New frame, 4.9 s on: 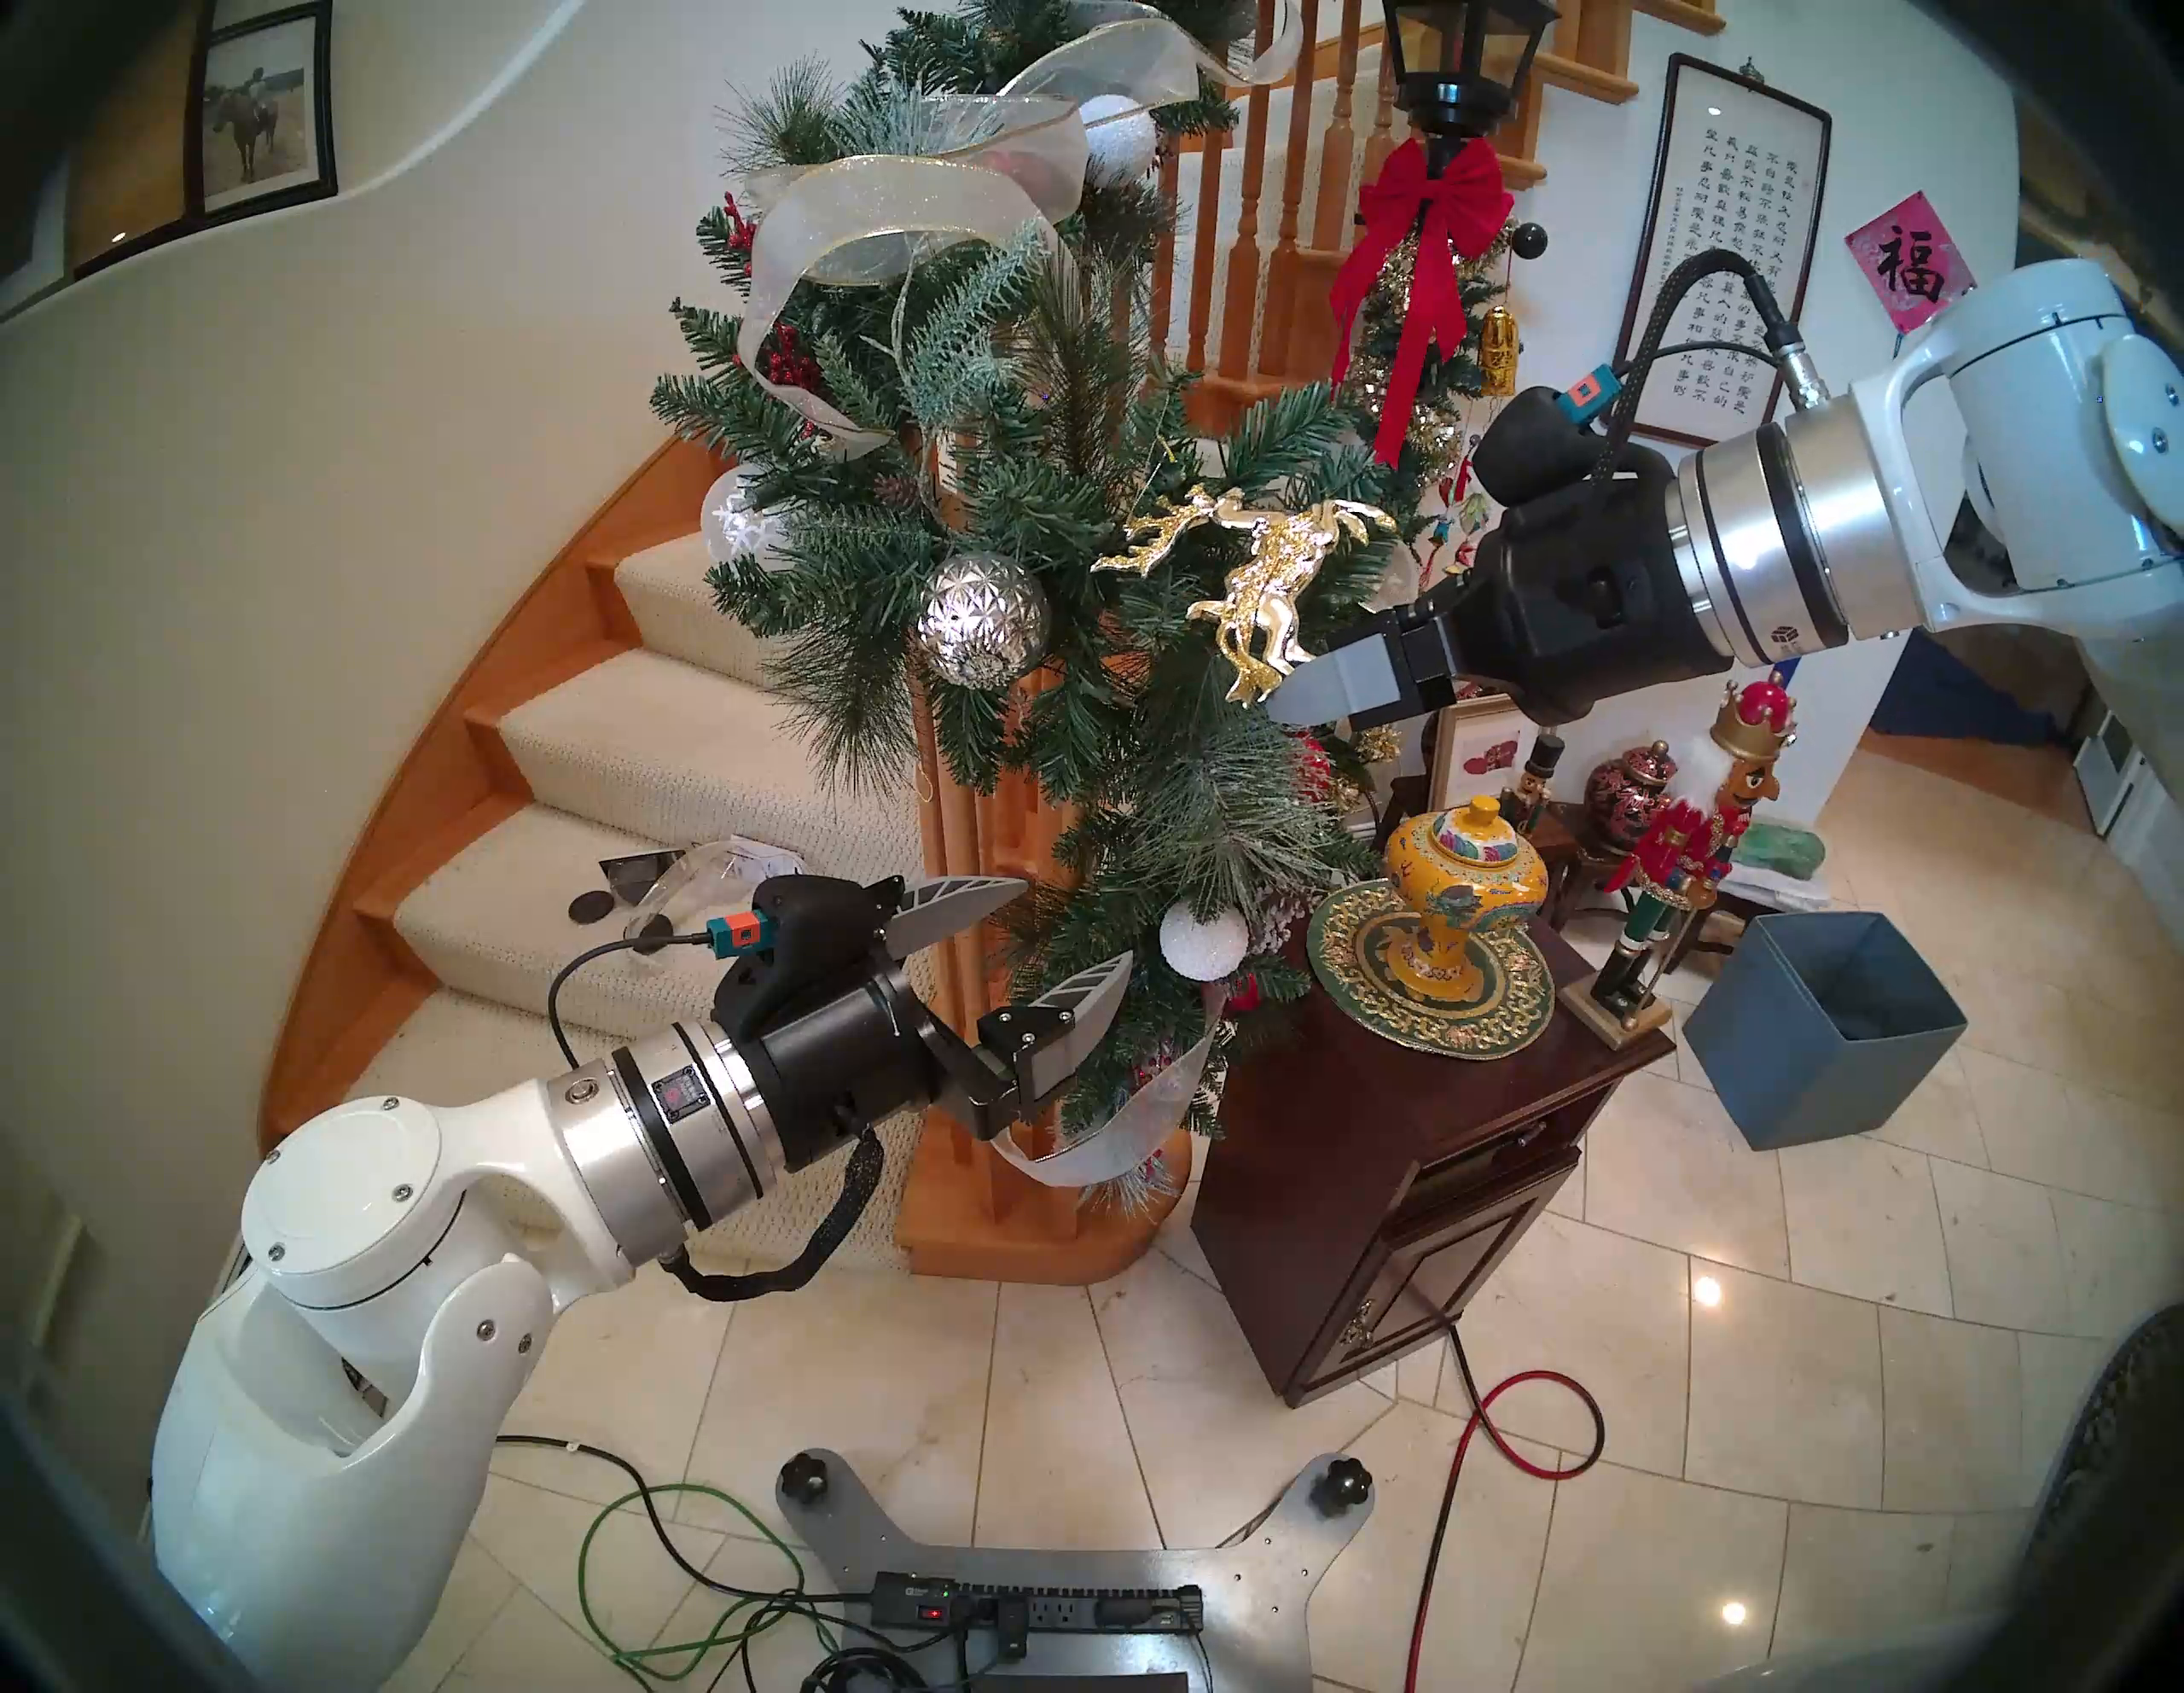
gold reindeer ornament: [1259, 573] [1259, 573] [1259, 576] [1262, 577] [1249, 588] [1273, 798] [1242, 861] stops
robot's right gripper: [1440, 660]/[1352, 680] [1437, 662]/[1351, 683] [1438, 663]/[1353, 685] [1440, 660]/[1356, 683] [1428, 671]/[1342, 695] [1408, 750]/[1317, 777] [1419, 754]/[1324, 774] [1447, 743]/[1353, 760] [1505, 705]/[1405, 716] [1558, 652]/[1456, 649] [1594, 597]/[1497, 569]

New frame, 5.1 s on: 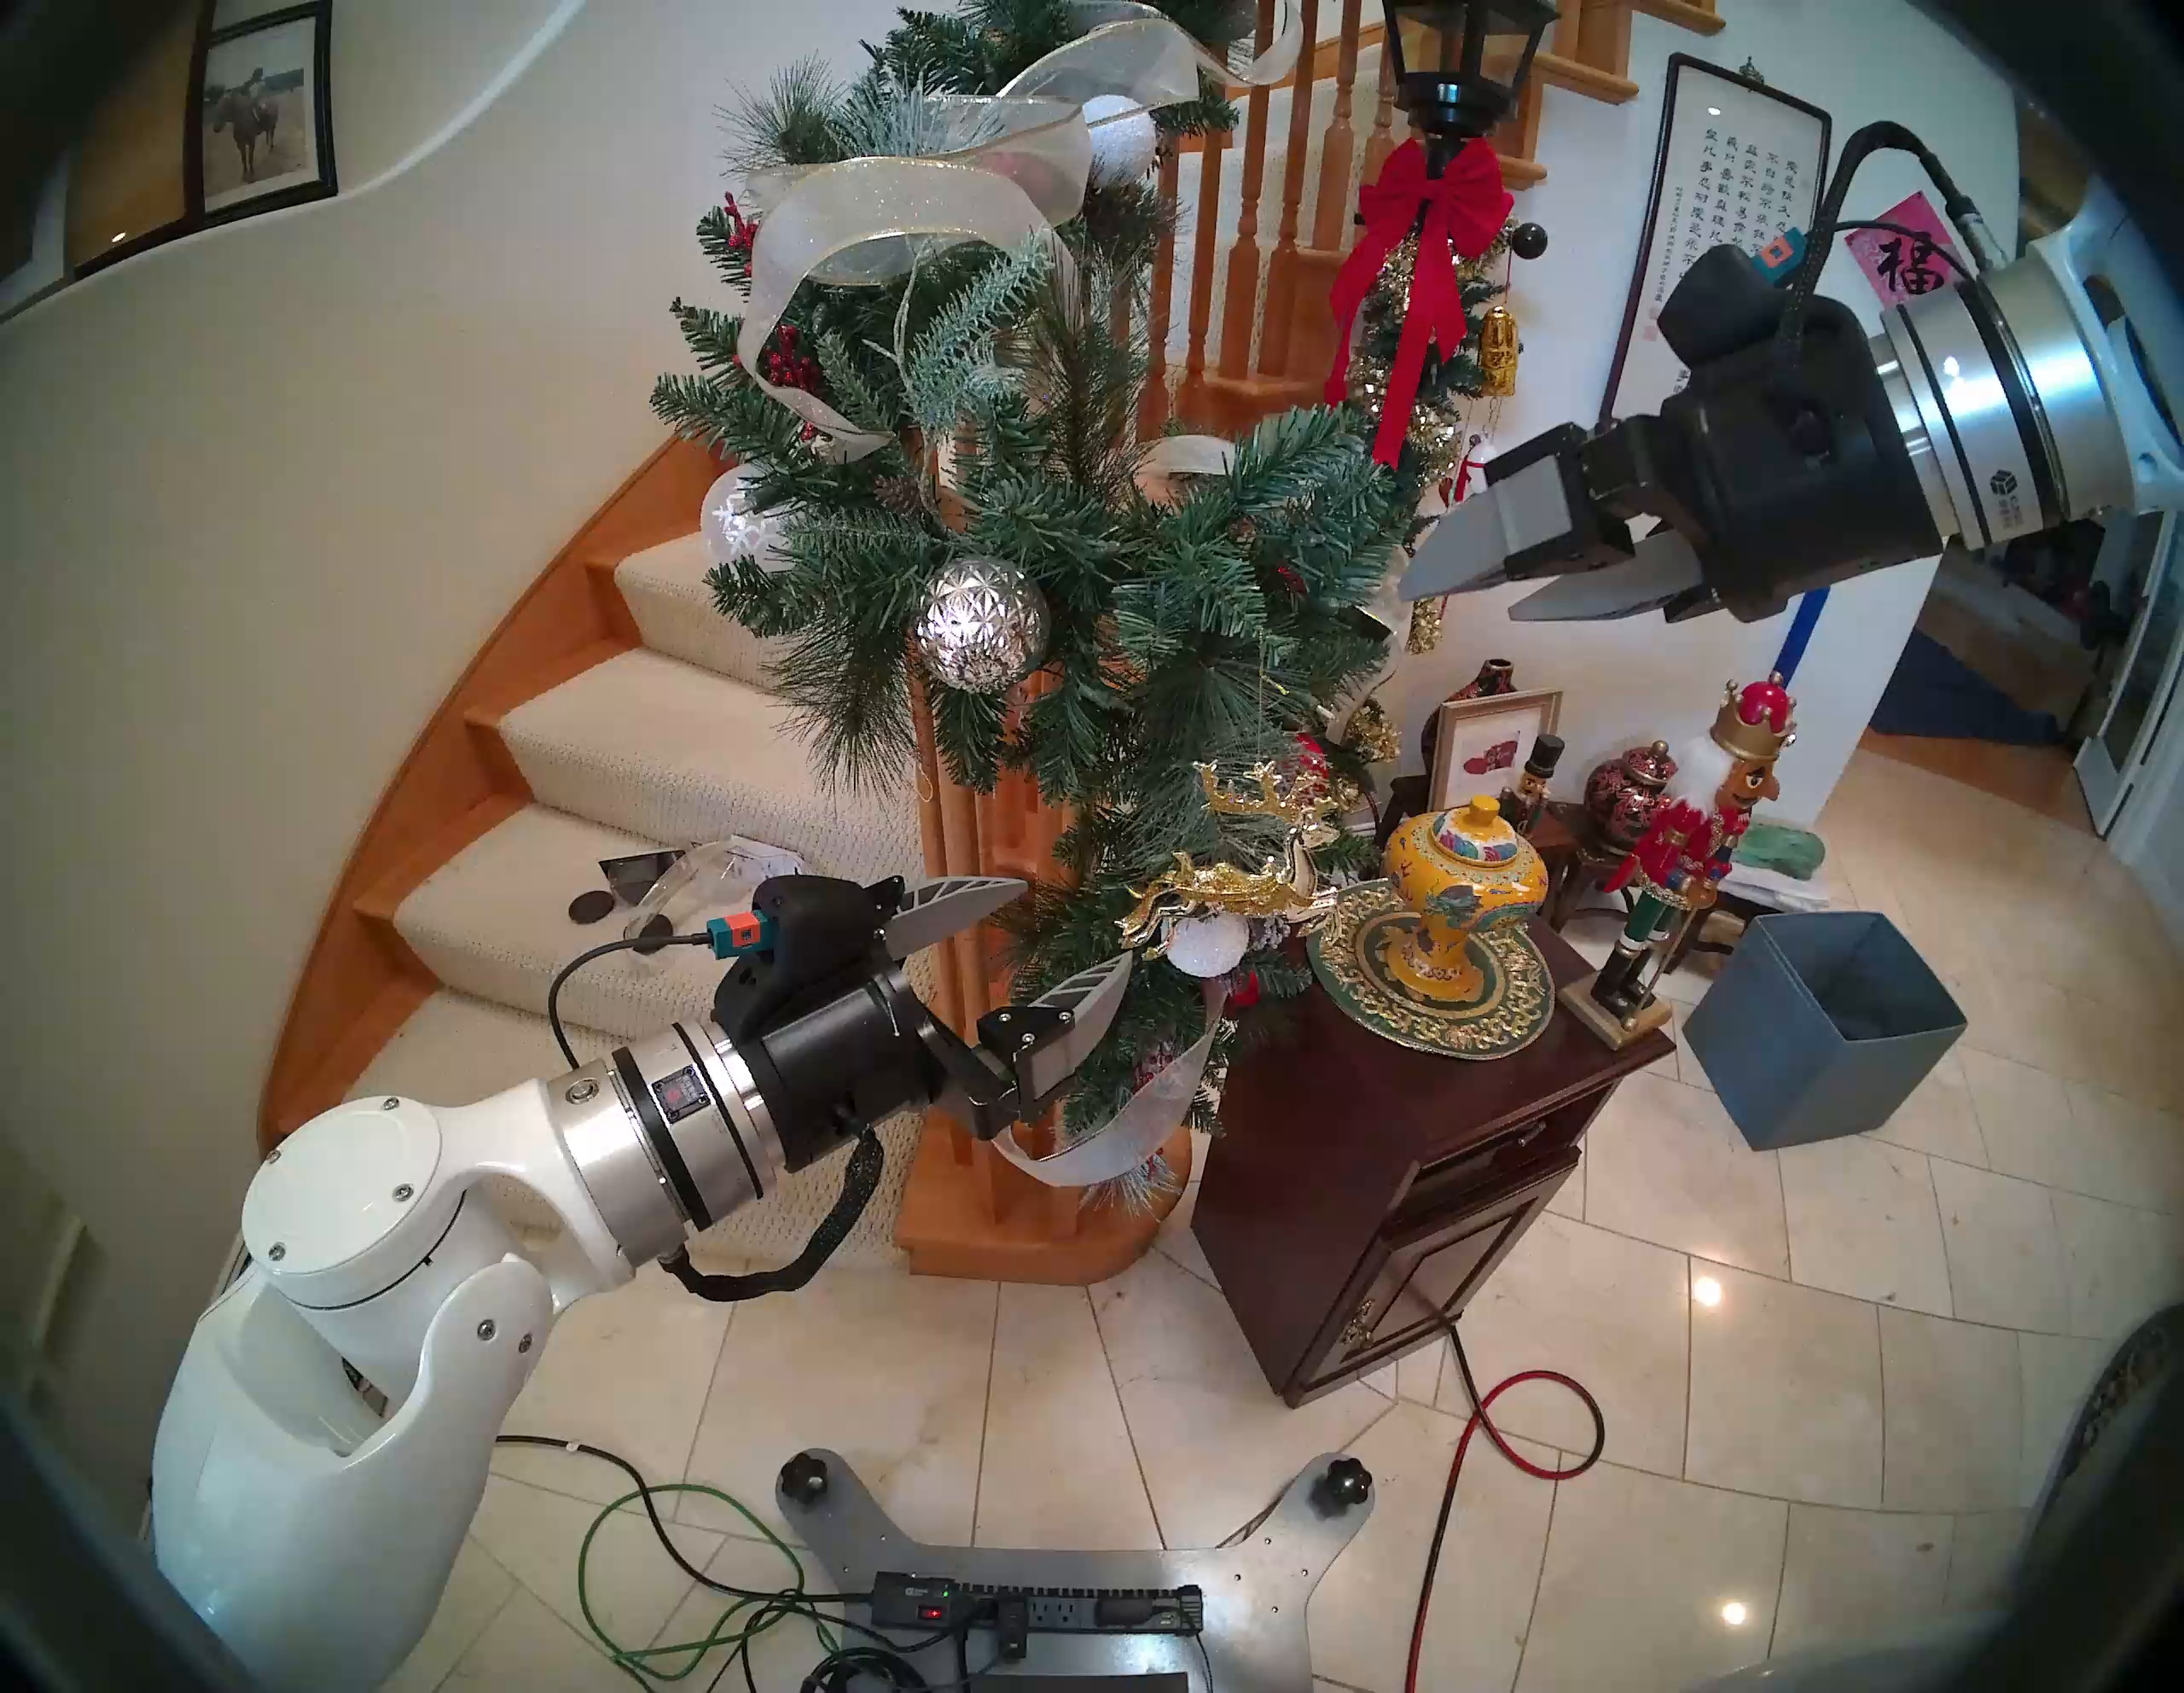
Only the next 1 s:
robot's right gripper: [1604, 582]/[1509, 549] [1642, 550]/[1551, 500] [1664, 555]/[1575, 500]

